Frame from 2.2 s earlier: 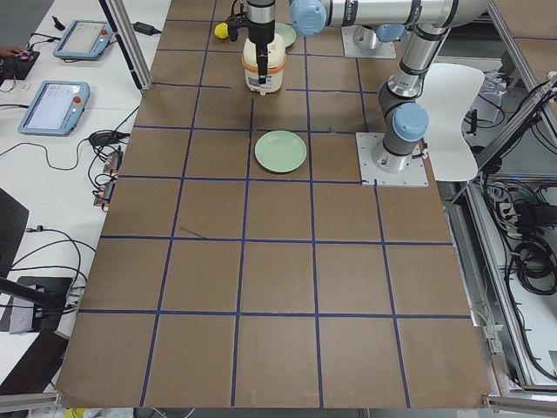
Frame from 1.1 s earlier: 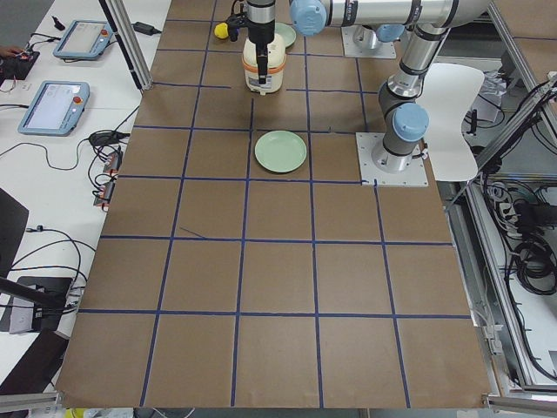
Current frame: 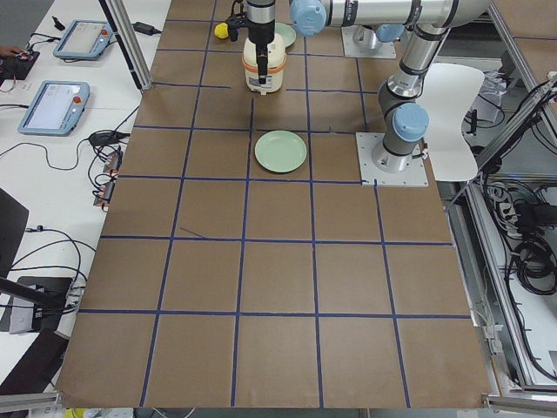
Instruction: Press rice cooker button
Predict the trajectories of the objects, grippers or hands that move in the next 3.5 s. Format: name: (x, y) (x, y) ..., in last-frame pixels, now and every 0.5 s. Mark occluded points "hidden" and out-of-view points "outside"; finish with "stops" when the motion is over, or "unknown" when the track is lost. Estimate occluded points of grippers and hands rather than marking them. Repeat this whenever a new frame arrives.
white rice cooker lid: (264, 49) (264, 44) (264, 39) stops

